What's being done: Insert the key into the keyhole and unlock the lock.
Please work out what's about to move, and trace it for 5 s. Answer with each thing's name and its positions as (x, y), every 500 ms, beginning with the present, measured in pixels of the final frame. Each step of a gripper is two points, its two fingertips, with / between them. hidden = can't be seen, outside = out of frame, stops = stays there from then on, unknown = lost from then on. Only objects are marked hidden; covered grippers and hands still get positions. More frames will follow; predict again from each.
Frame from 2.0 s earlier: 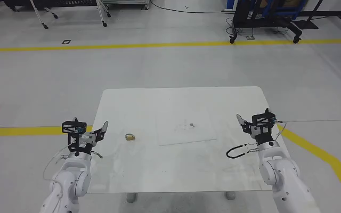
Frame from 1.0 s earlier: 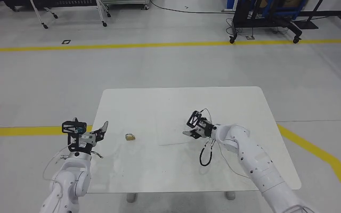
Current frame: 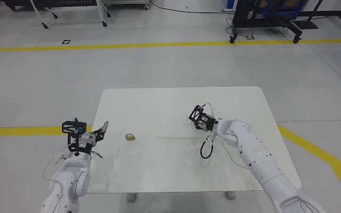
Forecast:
small silver key: (194, 122) (197, 117) (197, 117) (197, 117) (197, 117) (197, 117) (195, 113) (192, 110) (183, 113) (174, 116) (168, 116)
robot's left gripper: (76, 119)/(111, 123) (76, 119)/(111, 123) (115, 115)/(144, 130) (159, 112)/(179, 132) (161, 114)/(180, 133) (162, 115)/(181, 133) (163, 112)/(183, 130) (148, 111)/(163, 133) (158, 117)/(162, 133) (160, 114)/(149, 118) (164, 118)/(157, 123)
robot's right gripper: (190, 118)/(190, 118) (194, 117)/(194, 117) (194, 117)/(194, 117) (194, 117)/(194, 117) (194, 117)/(194, 117) (194, 117)/(194, 117) (194, 117)/(194, 117) (190, 105)/(190, 105) (186, 104)/(186, 104) (172, 109)/(172, 109) (167, 109)/(167, 109)

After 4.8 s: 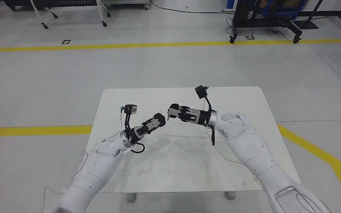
small silver key: (169, 116) (168, 116) (167, 116) (166, 118) (166, 123) (173, 136) (174, 139) (175, 139) (177, 131) (180, 125) (181, 124)
robot's left gripper: (164, 117)/(157, 122) (166, 118)/(161, 122) (166, 119)/(165, 119) (165, 119)/(165, 119) (165, 126)/(165, 126) (172, 138)/(172, 138) (173, 140)/(173, 140) (173, 140)/(173, 141) (168, 128)/(169, 131) (144, 118)/(149, 132) (115, 125)/(133, 137)
robot's right gripper: (168, 110)/(168, 110) (165, 110)/(165, 110) (165, 111)/(165, 111) (165, 112)/(166, 112) (176, 125)/(181, 111) (177, 141)/(180, 123) (174, 141)/(175, 132) (175, 138)/(175, 138) (176, 132)/(176, 132) (181, 124)/(181, 124) (181, 124)/(181, 124)

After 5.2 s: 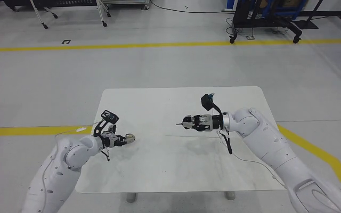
small silver key: (181, 124) (181, 124) (181, 124) (181, 124) (181, 124) (181, 124) (181, 124) (181, 124) (181, 115) (183, 100) (184, 99)
brass padlock: (130, 137) (131, 137) (131, 137) (131, 137) (134, 138) (142, 134) (149, 128) (155, 118) (160, 108) (166, 99) (165, 101)
robot's left gripper: (115, 129)/(136, 140) (120, 130)/(137, 140) (128, 133)/(136, 138) (130, 134)/(136, 137) (135, 134)/(135, 134) (140, 128)/(140, 128) (151, 123)/(151, 123) (163, 110)/(163, 110) (160, 113)/(160, 113) (171, 96)/(171, 96) (170, 97)/(170, 97)
robot's right gripper: (181, 124)/(181, 124) (181, 124)/(181, 124) (181, 124)/(181, 124) (181, 124)/(181, 124) (181, 124)/(181, 124) (181, 124)/(181, 124) (181, 124)/(181, 124) (181, 124)/(181, 124) (180, 117)/(180, 117) (184, 100)/(184, 100) (184, 99)/(184, 99)

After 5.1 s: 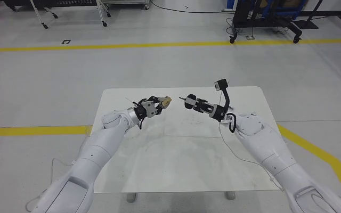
small silver key: (184, 99) (176, 111) (175, 109) (177, 108) (178, 106) (178, 106) (176, 106) (175, 105) (182, 96) (178, 98) (176, 100)
robot's left gripper: (169, 98)/(169, 98) (170, 98)/(170, 98) (171, 100)/(171, 99) (171, 100)/(171, 100) (170, 98)/(170, 98) (171, 99)/(171, 99) (170, 98)/(170, 98) (168, 96)/(168, 96) (166, 90)/(166, 90) stops
robot's right gripper: (184, 99)/(184, 99) (177, 111)/(177, 111) (176, 108)/(176, 109) (178, 106)/(178, 107) (179, 105)/(179, 105) (179, 104)/(179, 104) (179, 103)/(179, 104) (177, 103)/(177, 103) (184, 95)/(184, 95) (177, 100)/(177, 100) (178, 99)/(178, 99)

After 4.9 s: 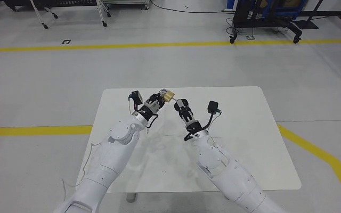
small silver key: (176, 100) (176, 101) (176, 102) (174, 102) (174, 102) (175, 102) (175, 104) (175, 107) (175, 108) (175, 107) (174, 105)
brass padlock: (167, 95) (168, 96) (169, 96) (169, 97) (170, 97) (170, 98) (170, 101) (170, 103) (170, 104) (170, 103) (170, 101)
robot's left gripper: (167, 90)/(167, 90) (170, 91)/(170, 91) (170, 91)/(170, 91) (169, 91)/(169, 91) (172, 93)/(172, 93) (169, 92)/(169, 91) (170, 96)/(170, 96) (173, 101)/(172, 100) (173, 101)/(173, 101) (174, 101)/(174, 101) (171, 96)/(171, 96)
robot's right gripper: (178, 99)/(178, 99) (178, 99)/(178, 99) (178, 99)/(178, 99) (174, 101)/(174, 101) (174, 100)/(174, 100) (176, 99)/(182, 106) (173, 103)/(183, 111) (182, 102)/(181, 107) (178, 104)/(178, 104) (177, 102)/(177, 102) (180, 103)/(177, 109)

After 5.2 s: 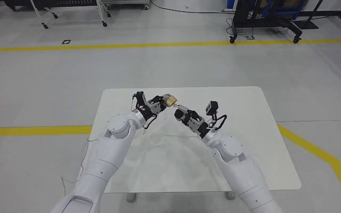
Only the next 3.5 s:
small silver key: (174, 104) (175, 106) (176, 106) (176, 105) (174, 108) (182, 121) (183, 126) (182, 129)
brass padlock: (170, 100) (171, 101) (172, 101) (171, 100) (171, 102) (179, 115) (180, 121) (179, 124)
robot's left gripper: (171, 95)/(171, 95) (172, 96)/(172, 96) (174, 96)/(174, 96) (173, 93)/(173, 93) (172, 93)/(172, 93) (180, 111)/(180, 111) (177, 120)/(183, 119) (172, 110)/(184, 100)
robot's right gripper: (179, 104)/(177, 110) (177, 103)/(175, 109) (176, 106)/(176, 106) (177, 105)/(177, 105) (185, 95)/(174, 111) (222, 87)/(208, 102) stops

